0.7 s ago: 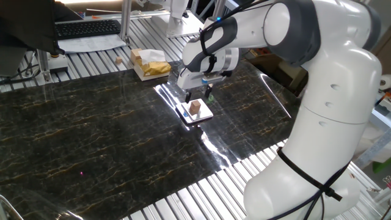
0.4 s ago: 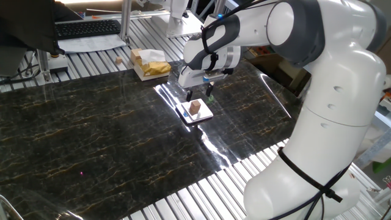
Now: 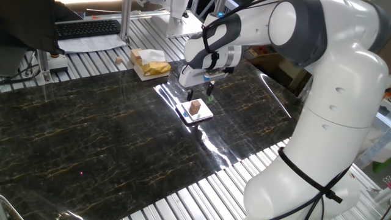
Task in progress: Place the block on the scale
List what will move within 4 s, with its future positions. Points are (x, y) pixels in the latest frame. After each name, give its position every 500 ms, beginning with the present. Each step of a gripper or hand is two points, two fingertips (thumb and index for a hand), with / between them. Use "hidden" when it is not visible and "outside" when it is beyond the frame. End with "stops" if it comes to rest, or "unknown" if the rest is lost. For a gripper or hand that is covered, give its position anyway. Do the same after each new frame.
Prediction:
robot gripper: (189, 100)/(208, 95) (189, 100)/(209, 95) (189, 100)/(209, 95) (189, 100)/(209, 95) (193, 98)/(208, 94) (197, 95)/(207, 92) (200, 94)/(204, 93) stops
human hand: outside outside outside outside outside (69, 13)/(73, 12) (72, 17)/(79, 18) (76, 22)/(84, 23) (77, 24)/(84, 24)

